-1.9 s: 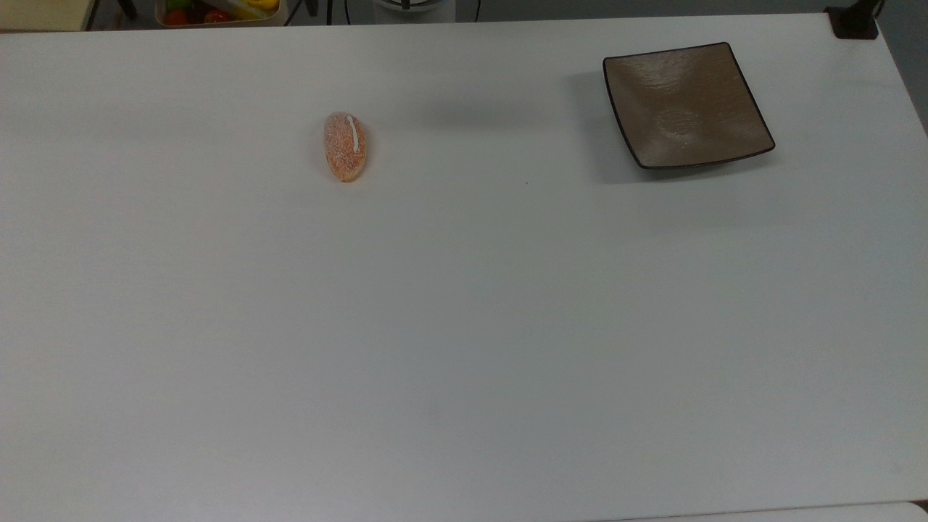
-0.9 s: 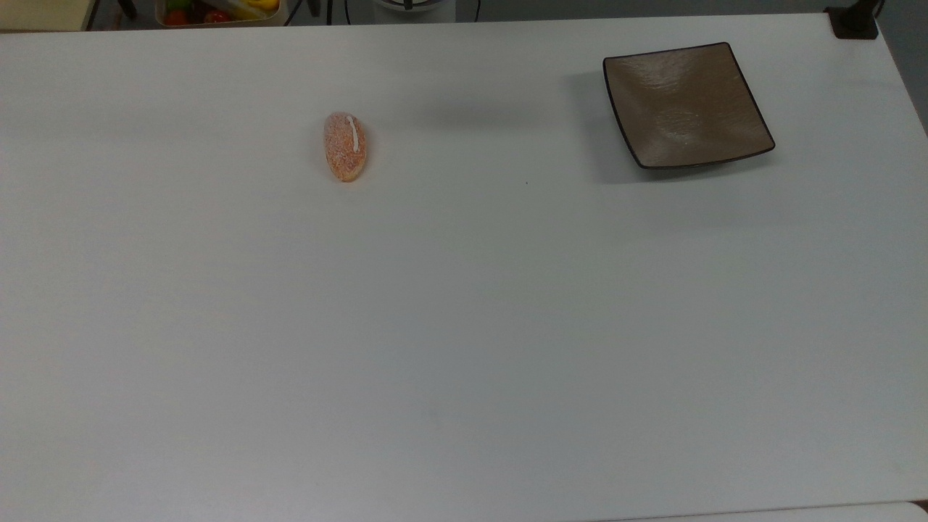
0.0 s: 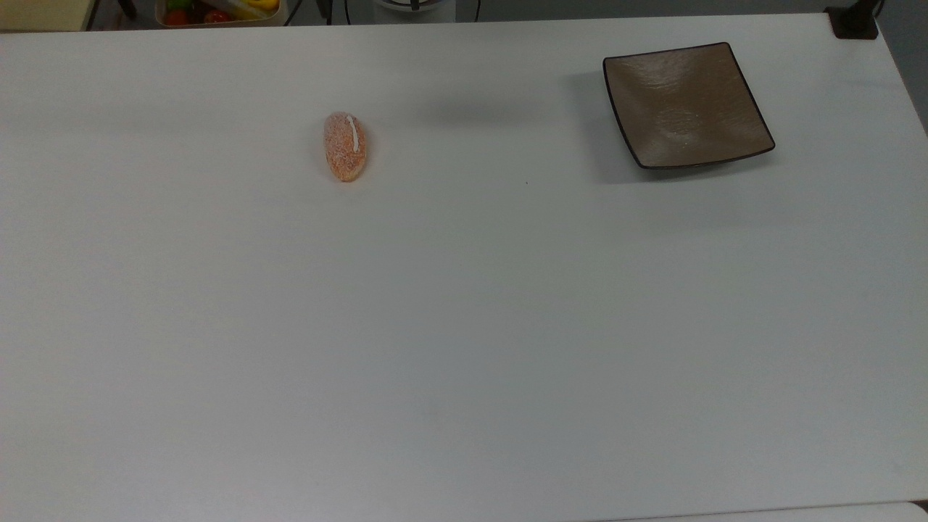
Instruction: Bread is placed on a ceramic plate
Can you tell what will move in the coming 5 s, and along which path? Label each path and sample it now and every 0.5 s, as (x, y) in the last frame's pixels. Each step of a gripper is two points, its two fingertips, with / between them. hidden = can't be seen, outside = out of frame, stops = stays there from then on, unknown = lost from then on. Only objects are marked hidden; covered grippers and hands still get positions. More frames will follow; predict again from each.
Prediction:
oval bread roll: (345, 146) (345, 146) (345, 146) (345, 146) (345, 146) (345, 146) (345, 146) (342, 147) (336, 120) (351, 70) (434, 44)
gripper: (330, 6)/outside outside outside (301, 45)/(363, 31) (309, 90)/(368, 79) (308, 115)/(366, 109) (310, 145)/(368, 143) (319, 150)/(361, 149) (327, 126)/(349, 125) (331, 60)/(358, 59) (388, 47)/(416, 44)

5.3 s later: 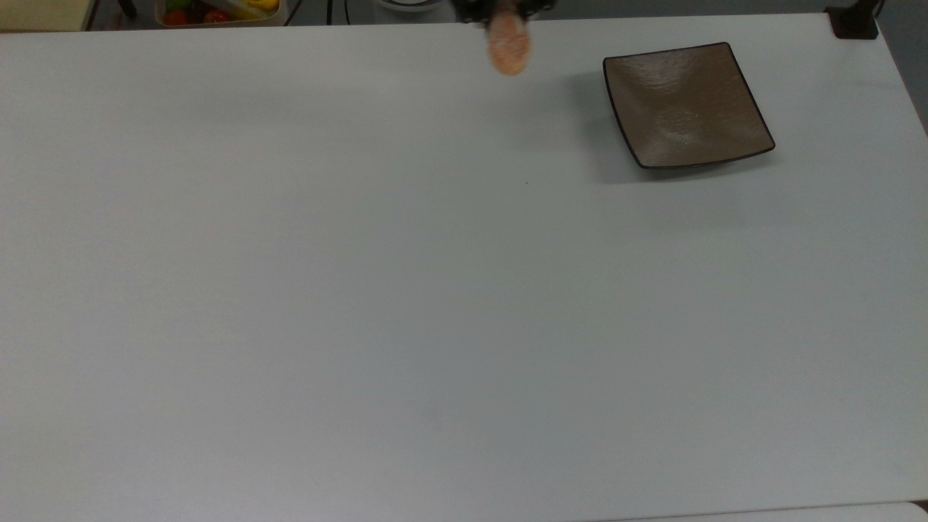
oval bread roll: (508, 36) (661, 33) (716, 72) (707, 104) (701, 112) stops
gripper: (490, 36)/(517, 31) (641, 31)/(667, 26) (698, 73)/(722, 69) (690, 110)/(711, 107) (684, 118)/(707, 114) (671, 117)/(720, 108) (669, 116)/(723, 106) (673, 82)/(734, 75) (612, 8)/(686, 13) outside outside/(495, 4)

